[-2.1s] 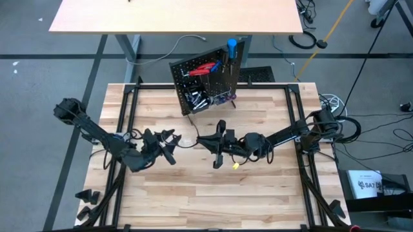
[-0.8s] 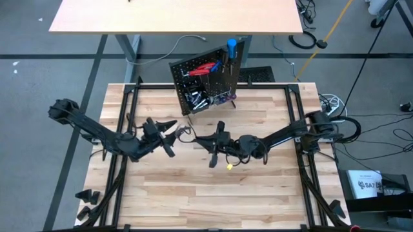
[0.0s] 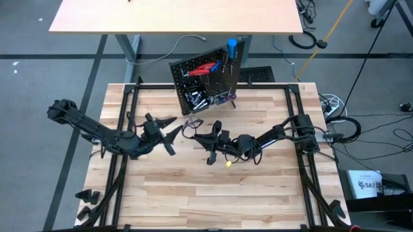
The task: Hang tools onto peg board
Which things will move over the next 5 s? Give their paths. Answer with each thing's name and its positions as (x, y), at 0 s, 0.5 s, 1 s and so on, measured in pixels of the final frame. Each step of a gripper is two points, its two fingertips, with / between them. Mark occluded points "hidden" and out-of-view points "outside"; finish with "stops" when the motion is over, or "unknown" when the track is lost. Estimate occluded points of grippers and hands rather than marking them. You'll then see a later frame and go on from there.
clear safety glasses: (192, 126) (190, 123) (191, 122) (191, 121) (191, 120) (190, 120) (181, 119) (178, 101) (182, 82) (186, 76) (188, 77)
robot's left gripper: (177, 118)/(183, 126) (173, 119)/(178, 128) (178, 121)/(183, 129) (180, 117)/(184, 125) (183, 113)/(189, 121) (183, 114)/(187, 118) (180, 113)/(180, 113) (167, 97)/(168, 97) (174, 76)/(175, 76) (179, 75)/(180, 76) (180, 75)/(181, 76)
robot's right gripper: (194, 135)/(194, 135) (194, 131)/(195, 131) (194, 131)/(194, 131) (194, 131)/(194, 131) (195, 130)/(195, 129) (195, 130)/(195, 130) (194, 131)/(196, 126) (225, 109)/(230, 104) (256, 95)/(260, 92) stops

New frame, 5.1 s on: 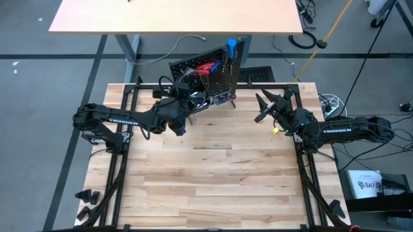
clear safety glasses: (188, 77) (191, 84) (194, 91) (188, 92) (180, 92) stops
robot's left gripper: (180, 76)/(181, 76) (182, 79)/(183, 79) (184, 86)/(185, 87) (183, 92)/(184, 92) (169, 84)/(170, 84) (169, 86)/(170, 87) stops
robot's right gripper: (256, 94)/(261, 90) (256, 94)/(260, 90) (252, 98)/(257, 94) (250, 79)/(252, 75) (240, 70)/(239, 68) (239, 74)/(237, 71) (242, 77)/(240, 74) (241, 72)/(240, 70) (241, 77)/(237, 69) (235, 80)/(231, 71) (238, 89)/(233, 83)

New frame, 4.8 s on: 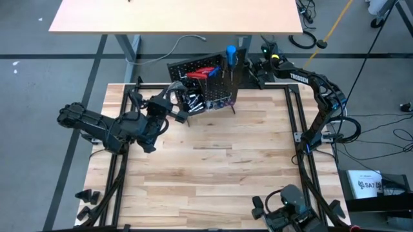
clear safety glasses: (177, 92) (177, 95) (178, 89) (179, 83) (180, 78) (180, 78) (180, 80) (179, 81) (181, 83) (182, 86) (185, 85)
black pegboard with tools: (207, 81) (211, 87) stops
robot's left gripper: (169, 86)/(170, 87) (170, 89)/(171, 89) (170, 90)/(171, 91) (167, 80)/(168, 80) (171, 73)/(172, 73) (174, 73)/(174, 74) (171, 74)/(174, 74) (170, 74)/(174, 75) (175, 76)/(179, 77) stops
robot's right gripper: (238, 85)/(232, 78) (240, 101)/(235, 96) (239, 107)/(237, 100) (238, 100)/(237, 92) stops

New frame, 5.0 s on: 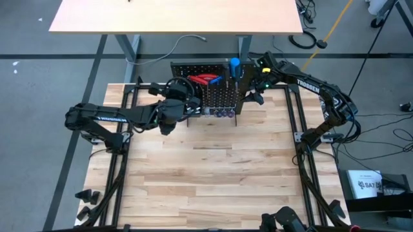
robot's left gripper: (177, 76)/(181, 78) (180, 78)/(184, 80) (178, 77)/(187, 81) (179, 81)/(188, 86) (176, 81)/(185, 85) (180, 79)/(188, 84) (178, 75)/(187, 80) (180, 74)/(187, 80) (182, 76)/(189, 82) (183, 77)/(189, 84) (183, 80)/(189, 87)
robot's right gripper: (241, 102)/(240, 94) (241, 102)/(240, 94) (241, 102)/(240, 95) (241, 102)/(240, 95) (241, 102)/(240, 95) (242, 105)/(242, 98) (246, 106)/(246, 99) (255, 117)/(253, 107) (252, 130)/(246, 117) (231, 136)/(226, 120) (226, 132)/(222, 117)

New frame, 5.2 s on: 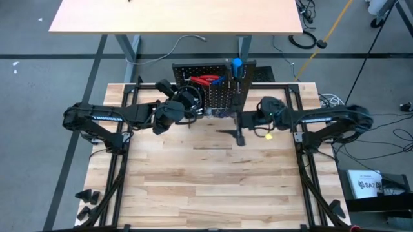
robot's left gripper: (183, 80)/(189, 87) (184, 80)/(190, 87) (184, 81)/(190, 88) (185, 82)/(190, 89) (185, 82)/(190, 89) (187, 81)/(192, 89) (187, 76)/(192, 83) (188, 79)/(193, 86) (187, 82)/(192, 90) (180, 95)/(185, 105) (172, 119)/(176, 129)
robot's right gripper: (216, 131)/(214, 118) (196, 110)/(196, 110) (192, 99)/(192, 99) (193, 93)/(193, 93) (193, 95)/(193, 95) (195, 93)/(195, 93) (195, 89)/(195, 89) (194, 87)/(194, 87) (193, 97)/(193, 97) (227, 109)/(227, 109) (260, 121)/(260, 121)

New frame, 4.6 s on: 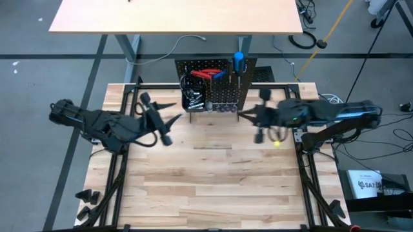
robot's left gripper: (177, 101)/(182, 111) (172, 119)/(175, 129) (172, 127)/(175, 136) (173, 135)/(175, 143) (171, 136)/(173, 143) (171, 138)/(173, 145) (169, 133)/(170, 140) (163, 129)/(164, 137) (163, 133)/(164, 141) stops
robot's right gripper: (236, 113)/(236, 113) (264, 121)/(264, 121) (262, 136)/(262, 136) (262, 140)/(262, 140) (260, 143)/(260, 143) (259, 144)/(259, 144) (260, 147)/(260, 147) stops

